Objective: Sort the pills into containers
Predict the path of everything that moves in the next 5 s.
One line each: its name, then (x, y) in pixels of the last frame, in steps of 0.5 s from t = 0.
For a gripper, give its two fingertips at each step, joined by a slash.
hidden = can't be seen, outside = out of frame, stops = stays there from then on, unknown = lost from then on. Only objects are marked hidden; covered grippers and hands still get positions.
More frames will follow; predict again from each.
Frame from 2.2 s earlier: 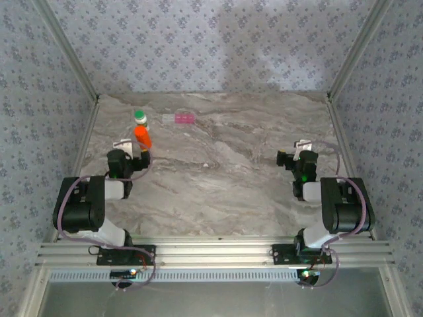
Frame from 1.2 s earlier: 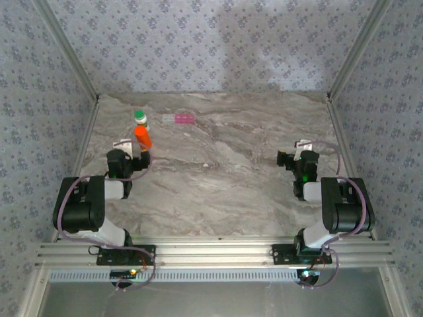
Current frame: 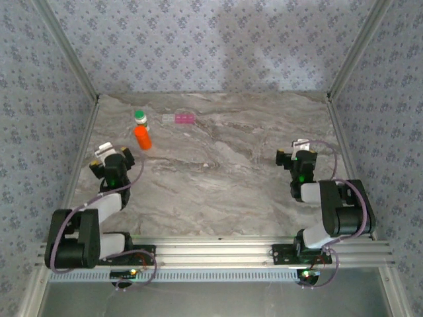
pink and clear pill organizer: (179, 118) (179, 118) (179, 118) (179, 118) (179, 118) (179, 118) (183, 120) (189, 122) (195, 125) (203, 135) (211, 145)
robot's left gripper: (98, 161)/(120, 150) (92, 171)/(109, 152) (140, 118)/(162, 109) (167, 101)/(188, 96) (162, 108)/(181, 103) (163, 113)/(180, 111) (161, 116)/(176, 114) (164, 117)/(178, 116) (178, 127)/(192, 126) (193, 145)/(206, 145) (167, 137)/(182, 135)
robot's right gripper: (283, 150)/(306, 151) (272, 130)/(297, 131) (249, 133)/(273, 129) (249, 134)/(273, 131) (247, 137)/(270, 134) (244, 139)/(267, 136) (239, 140)/(262, 136) (236, 143)/(258, 139) (233, 141)/(255, 137) (229, 143)/(250, 139) (215, 134)/(231, 128)

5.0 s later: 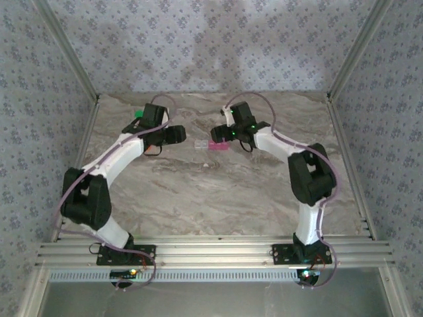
pink and clear pill organizer: (211, 145) (211, 145) (214, 156) (211, 160) (208, 162) (216, 161) (219, 162) (219, 162) (218, 163) (216, 168) (214, 171)
robot's left gripper: (168, 137)/(182, 135) (154, 143)/(170, 140) (152, 142)/(168, 138) (169, 159)/(182, 155) (191, 154)/(202, 151) (212, 148)/(223, 147) (209, 140)/(221, 141) (179, 155)/(192, 155) (177, 150)/(190, 150) (177, 150)/(190, 150) (180, 162)/(191, 161)
robot's right gripper: (215, 134)/(232, 128) (205, 139)/(219, 135) (203, 156)/(218, 152) (202, 160)/(218, 159) (231, 149)/(248, 151) (243, 148)/(258, 151) (251, 143)/(267, 146) (224, 136)/(237, 133) (217, 146)/(226, 144) (221, 156)/(230, 156) (220, 152)/(230, 151)

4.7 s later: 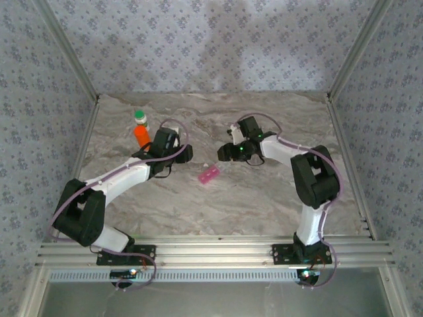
robot's left gripper: (177, 151)/(189, 151) (187, 175)/(196, 173) (196, 175)/(203, 171) (198, 177)/(204, 174) (196, 179)/(203, 175) (199, 177)/(206, 174) (199, 170)/(207, 168) (189, 150)/(198, 150) (191, 144)/(202, 153) (196, 155)/(203, 168) (197, 163)/(201, 176)
robot's right gripper: (219, 157)/(228, 158) (221, 152)/(230, 150) (220, 158)/(229, 156) (220, 161)/(229, 159) (221, 164)/(228, 163) (227, 170)/(233, 171) (231, 164)/(241, 166) (228, 165)/(236, 165) (228, 164)/(235, 164) stops

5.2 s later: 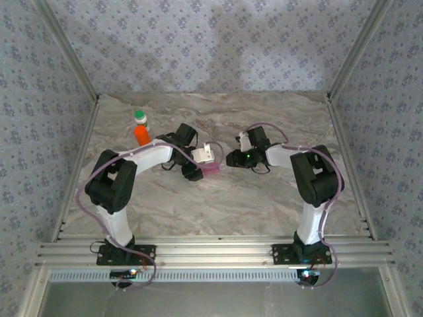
robot's left gripper: (198, 162)/(201, 176) (200, 161)/(203, 174) (200, 164)/(202, 173) (198, 162)/(200, 169) (196, 153)/(199, 160) (192, 151)/(196, 158) (193, 145)/(198, 154) (205, 149)/(210, 163) (202, 154)/(207, 167) (202, 157)/(206, 170) (203, 160)/(206, 170)

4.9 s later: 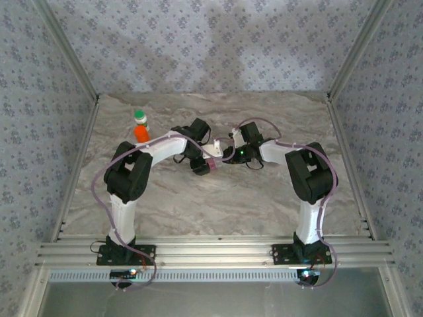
robot's left gripper: (203, 159)/(206, 171) (204, 161)/(206, 168) (201, 154)/(206, 162) (199, 148)/(204, 156) (199, 142)/(205, 153) (196, 146)/(201, 161) (192, 146)/(197, 159) (189, 144)/(196, 156) (192, 128)/(200, 141) (196, 137)/(203, 150) (199, 143)/(205, 156)

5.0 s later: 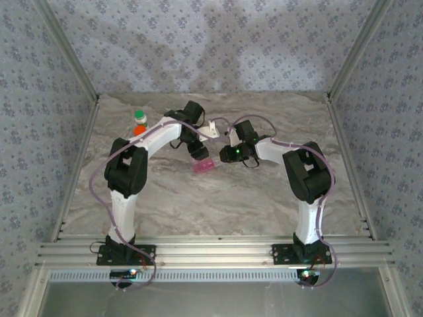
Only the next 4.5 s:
orange pill bottle: (142, 137) (142, 137) (142, 137) (142, 137) (142, 137) (142, 137) (144, 138) (152, 143) (181, 157) (209, 171)
robot's left gripper: (199, 143)/(205, 156) (198, 150)/(203, 164) (201, 153)/(205, 166) (198, 126)/(206, 138) (120, 115)/(145, 110) (122, 133)/(142, 125) (131, 134)/(145, 130) (147, 131)/(158, 130) (208, 157)/(216, 166) (219, 164)/(231, 180)
robot's right gripper: (222, 159)/(226, 158) (222, 159)/(226, 158) (222, 159)/(226, 158) (225, 160)/(230, 160) (220, 150)/(232, 149) (211, 156)/(224, 151) (210, 154)/(223, 148) (212, 152)/(225, 147) (254, 144)/(270, 143) (264, 149)/(279, 151)

